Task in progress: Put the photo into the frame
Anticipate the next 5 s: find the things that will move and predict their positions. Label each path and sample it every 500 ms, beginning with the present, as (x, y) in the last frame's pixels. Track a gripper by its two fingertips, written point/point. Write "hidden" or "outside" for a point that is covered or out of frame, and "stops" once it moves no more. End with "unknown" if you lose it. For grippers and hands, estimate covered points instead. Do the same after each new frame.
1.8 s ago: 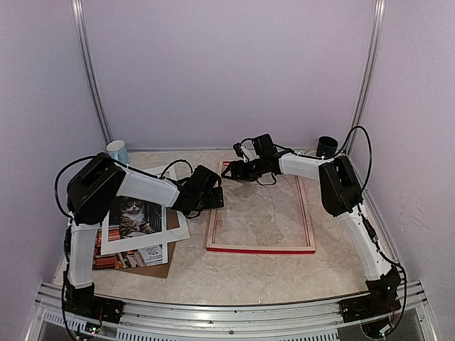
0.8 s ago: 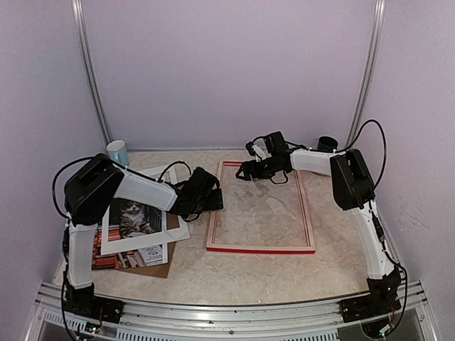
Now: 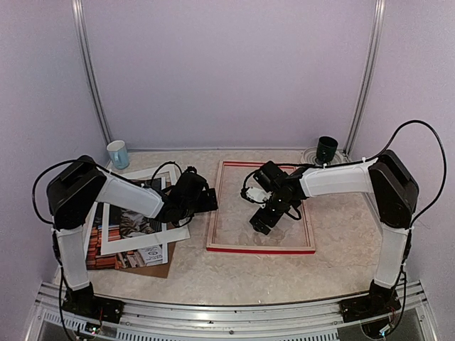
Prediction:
robot's right gripper: (255, 230)/(271, 210) (253, 243)/(265, 218) (254, 243)/(266, 219) (252, 225)/(266, 201) (245, 207)/(262, 187) (251, 178)/(270, 164) (264, 171)/(283, 160) (264, 172)/(284, 162) (267, 165)/(289, 157) (263, 172)/(284, 164) (267, 175)/(288, 168)

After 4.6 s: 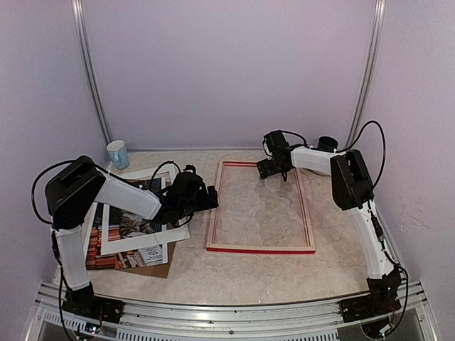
white mat border: (143, 207) (143, 207) (143, 207) (143, 207) (143, 207) (143, 207) (143, 207) (144, 206) (144, 206) (148, 205) (168, 203)
robot's left gripper: (192, 198)/(216, 194) (189, 197)/(214, 193) (172, 192)/(200, 185) (143, 212)/(169, 202) (133, 225)/(156, 212) (139, 232)/(161, 220) (146, 239)/(167, 229) (150, 238)/(171, 227) (150, 238)/(172, 228) (150, 240)/(172, 230) (148, 233)/(169, 222)
robot's right gripper: (263, 172)/(284, 165) (268, 175)/(290, 168) (273, 183)/(296, 180) (221, 198)/(244, 192) (179, 213)/(201, 211) (173, 219)/(196, 220) (166, 219)/(189, 223) (172, 219)/(191, 228) (171, 215)/(182, 223) (180, 227)/(182, 227) (194, 220)/(194, 220)

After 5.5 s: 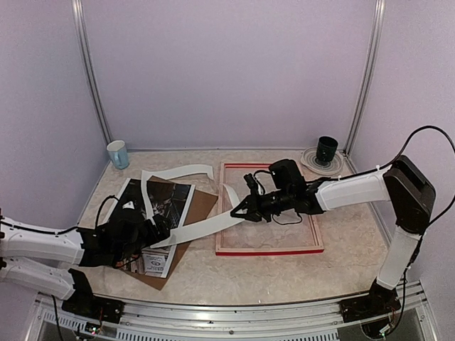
white mat border: (187, 200) (192, 197) (177, 192) (167, 183) (173, 190) (200, 197) (230, 198) (255, 199) (269, 201) stops
cat photo: (145, 224) (148, 225) (148, 225) (148, 225) (154, 226) (159, 227) stops
robot's left gripper: (147, 231)/(170, 221) (144, 229)/(166, 217) (115, 223)/(133, 204) (110, 227)/(128, 207) (111, 228)/(128, 209) (112, 228)/(130, 210) (115, 228)/(133, 210) (119, 228)/(138, 210) (123, 228)/(142, 211) (125, 227)/(145, 211) (127, 228)/(147, 212)
robot's right gripper: (232, 214)/(232, 214) (236, 200)/(237, 200) (208, 191)/(209, 191) (200, 174)/(201, 173) (211, 191)/(213, 191) (242, 179)/(243, 179) (277, 190)/(277, 190) (304, 207)/(304, 207) (313, 214)/(313, 214) stops

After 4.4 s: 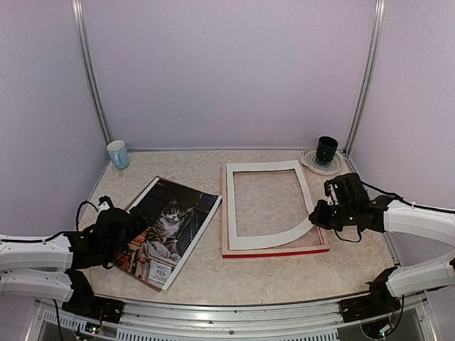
robot's left gripper: (125, 228)/(145, 211) (127, 228)/(147, 212) (128, 229)/(148, 213) (129, 229)/(149, 213) (130, 229)/(150, 214) (131, 230)/(151, 214) stops
robot's right gripper: (310, 217)/(311, 217) (310, 215)/(310, 215) (310, 214)/(311, 214) (308, 212)/(309, 212) (309, 213)/(310, 213) (305, 216)/(307, 217) (302, 222)/(307, 223) (299, 222)/(318, 225) (301, 220)/(325, 220) (307, 220)/(313, 219) (310, 232)/(315, 231)

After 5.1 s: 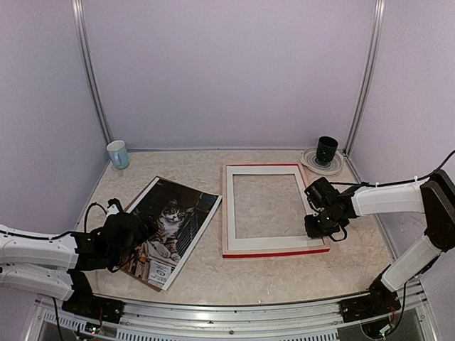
robot's left gripper: (134, 231)/(154, 215) (135, 229)/(155, 213) (137, 224)/(159, 209) (142, 213)/(167, 202) (137, 218)/(162, 207) (134, 218)/(160, 207) (132, 218)/(158, 207) (128, 222)/(152, 211) (125, 226)/(148, 214) (147, 239)/(174, 236) (168, 249)/(199, 257)
robot's right gripper: (310, 232)/(315, 231) (308, 223)/(317, 222) (292, 190)/(302, 189) (269, 177)/(282, 176) (252, 163)/(268, 162) (246, 171)/(266, 167) (244, 175)/(266, 170) (223, 195)/(245, 192) (200, 223)/(222, 224) (202, 230)/(226, 232) (226, 215)/(250, 220)

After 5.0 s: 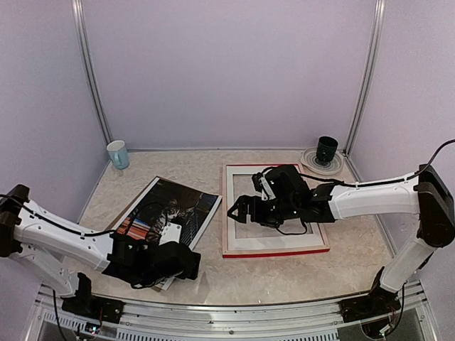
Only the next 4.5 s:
cat photo: (159, 227) (159, 227) (159, 227) (159, 227) (159, 227) (159, 227) (158, 226) (157, 226) (164, 218) (173, 207)
robot's left gripper: (169, 250)/(200, 258) (173, 256)/(201, 269) (164, 259)/(191, 272) (158, 267)/(183, 280) (161, 269)/(182, 280) (159, 270)/(175, 280) (162, 277)/(169, 281) (164, 278)/(166, 279) (170, 270)/(170, 270) (177, 253)/(177, 253)
robot's right gripper: (228, 214)/(252, 219) (243, 209)/(266, 214) (245, 206)/(267, 211) (251, 201)/(273, 206) (252, 203)/(273, 208) (252, 206)/(274, 210) (252, 207)/(274, 212) (253, 207)/(274, 212) (254, 204)/(275, 210) (256, 203)/(277, 208)

